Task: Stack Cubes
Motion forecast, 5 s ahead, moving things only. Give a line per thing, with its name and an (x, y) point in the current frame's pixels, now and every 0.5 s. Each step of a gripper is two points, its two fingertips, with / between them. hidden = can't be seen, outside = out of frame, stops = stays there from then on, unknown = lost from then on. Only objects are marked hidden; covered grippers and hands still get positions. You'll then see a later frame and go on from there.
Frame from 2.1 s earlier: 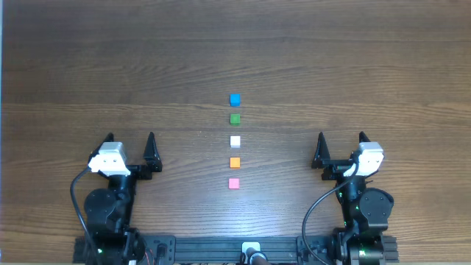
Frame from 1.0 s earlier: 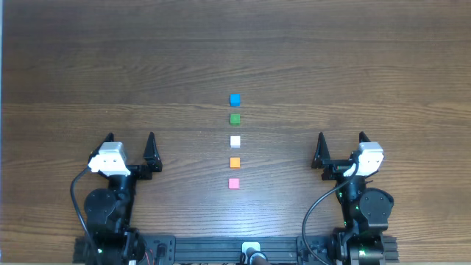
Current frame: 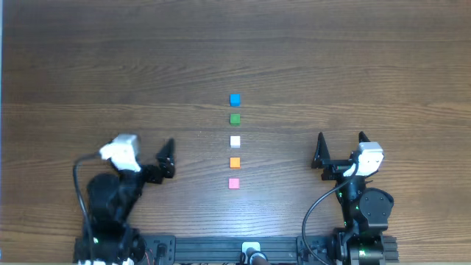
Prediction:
robot's left gripper: (140, 137)/(172, 140) (185, 146)/(214, 144) (217, 186)/(249, 180) (222, 187)/(256, 183) (219, 185)/(252, 182) (221, 184)/(250, 182) (224, 185)/(244, 184) (229, 186)/(240, 186) (231, 186)/(238, 186) (231, 187)/(238, 186) (244, 157)/(252, 156)

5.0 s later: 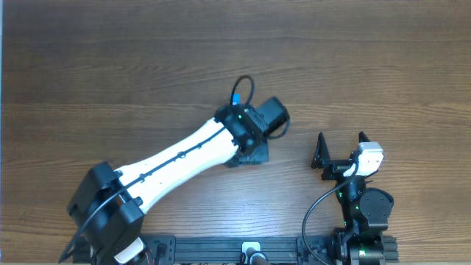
robot's left gripper: (244, 157)/(252, 156) (232, 140)/(240, 139) (233, 141)/(240, 141) (232, 142)/(239, 141) (232, 138)/(240, 138) (233, 140)/(241, 139) (232, 142)/(240, 142) (232, 142)/(240, 142) (230, 143)/(242, 142) (223, 144)/(249, 143) (230, 157)/(258, 156)

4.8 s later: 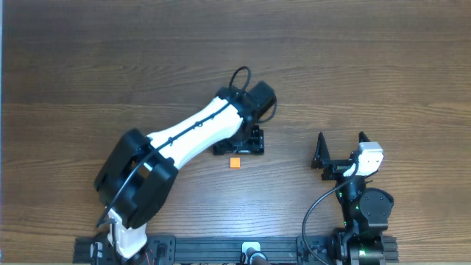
robot's left gripper: (227, 152)/(254, 152) (226, 164)/(253, 161) (227, 167)/(252, 164) (228, 168)/(249, 166) (231, 167)/(247, 165) (229, 167)/(244, 166) (229, 168)/(243, 167) (232, 168)/(240, 167) (231, 169)/(238, 168) (228, 161)/(236, 161) (235, 128)/(243, 127)

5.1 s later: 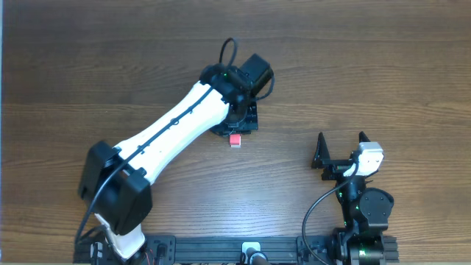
robot's left gripper: (235, 130)/(243, 129) (233, 137)/(241, 137) (234, 139)/(242, 138) (232, 137)/(240, 137) (232, 137)/(240, 137) (233, 139)/(240, 139) (233, 139)/(240, 139) (232, 140)/(240, 140) (230, 141)/(242, 141) (221, 141)/(252, 141) (218, 120)/(253, 114)

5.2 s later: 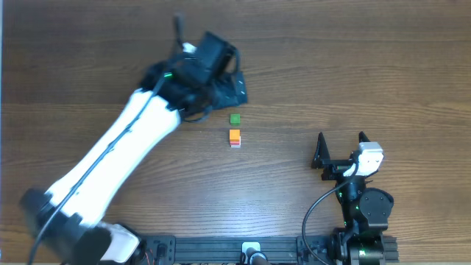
robot's left gripper: (203, 100)/(240, 90) (108, 61)/(146, 36) (60, 61)/(102, 47) (98, 109)/(138, 108) (109, 124)/(148, 126) (122, 129)/(160, 136) stops

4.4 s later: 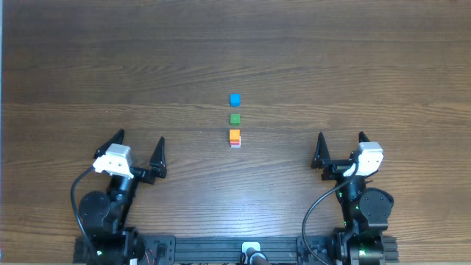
robot's right gripper: (322, 134)/(359, 133) (322, 134)/(359, 133) (324, 131)/(363, 130) (316, 134)/(354, 128) (322, 101)/(370, 85) (245, 53)/(285, 38) (224, 81)/(260, 77) (215, 104)/(249, 101) (218, 113)/(250, 112) (220, 119)/(250, 118) (223, 118)/(247, 117)

